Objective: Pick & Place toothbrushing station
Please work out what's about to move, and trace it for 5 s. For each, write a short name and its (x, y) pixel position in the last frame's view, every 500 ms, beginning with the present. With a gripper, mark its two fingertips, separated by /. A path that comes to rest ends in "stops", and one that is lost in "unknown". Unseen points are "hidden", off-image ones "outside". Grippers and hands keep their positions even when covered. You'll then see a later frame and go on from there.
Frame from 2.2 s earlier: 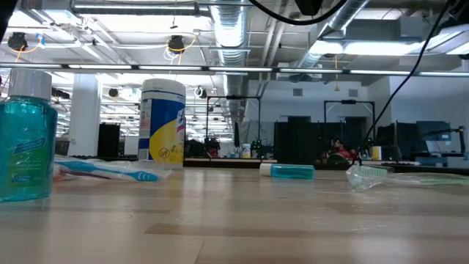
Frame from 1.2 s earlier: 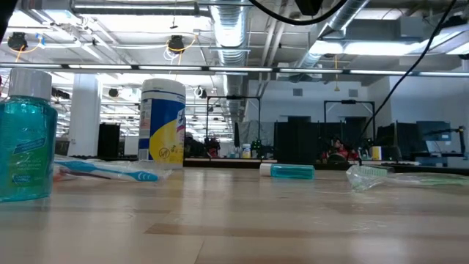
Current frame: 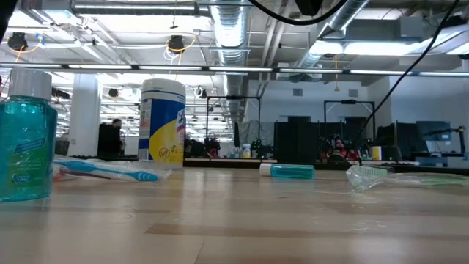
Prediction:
robot's left gripper: outside outside outside outside outside outside outside outside (299, 68)/(300, 48) (172, 78)/(176, 67) (128, 129)/(136, 122)
robot's right gripper: outside outside outside outside outside outside outside outside outside outside/(377, 4) outside/(371, 9)

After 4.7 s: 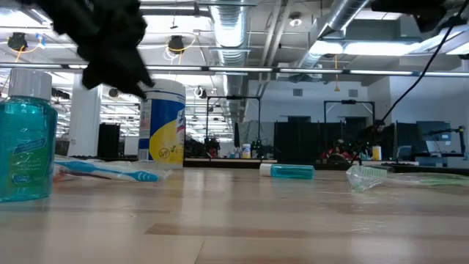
pink toothbrush in plastic wrapper: (103, 172) (103, 172) (103, 172) (103, 172) (104, 172) (106, 168) (126, 151) (160, 105) (183, 48) (204, 19) hidden
robot's left gripper: (145, 99)/(151, 90) (124, 139)/(133, 133) (114, 163)/(124, 160) (115, 164)/(125, 162) (117, 170)/(126, 169) (129, 167)/(130, 167) (169, 142)/(170, 142) (203, 77)/(203, 76) (213, 20)/(213, 19) outside outside

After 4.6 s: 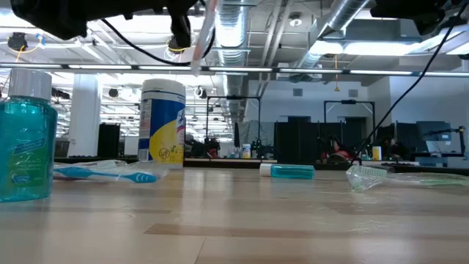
robot's right gripper: (376, 3)/(372, 14) (376, 4)/(372, 14) (377, 4)/(373, 14) (377, 4)/(373, 15) (377, 5)/(373, 15) (377, 6)/(373, 16) (373, 9)/(369, 19) (367, 14)/(364, 23) stops

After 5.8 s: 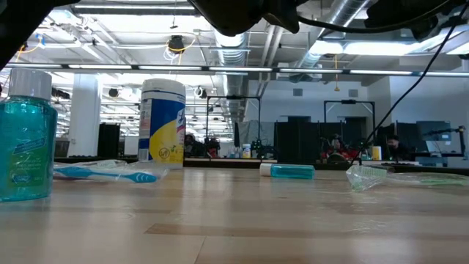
robot's right gripper: (368, 16)/(365, 25) (368, 16)/(365, 25) (368, 16)/(365, 25) (368, 16)/(365, 25) (368, 17)/(365, 26) (368, 17)/(365, 26) (388, 12)/(380, 24) outside/(406, 7) outside outside outside

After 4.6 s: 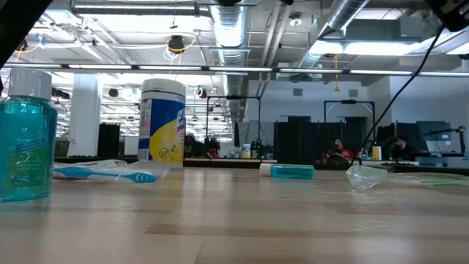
robot's left gripper: outside outside outside outside outside outside (168, 74)/(167, 66) (118, 120)/(120, 117) (107, 135)/(109, 134) (95, 151)/(97, 151) (92, 155)/(93, 156)
robot's right gripper: outside outside outside outside outside outside (373, 12)/(365, 27) (361, 21)/(355, 35) stops

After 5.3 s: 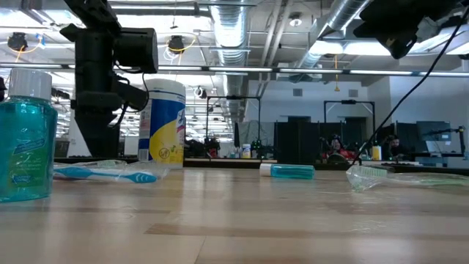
green toothbrush in plastic wrapper: (82, 168) (82, 168) (84, 169) (86, 167) (88, 163) (102, 144) (141, 103) (182, 57) (219, 28) (271, 12) (302, 3)
robot's left gripper: (96, 155)/(97, 156) (93, 166)/(94, 167) (93, 176)/(93, 178) (103, 164)/(104, 164) (102, 164)/(102, 164) (132, 134)/(132, 134) (176, 85)/(176, 85) (201, 16)/(201, 16) outside outside outside

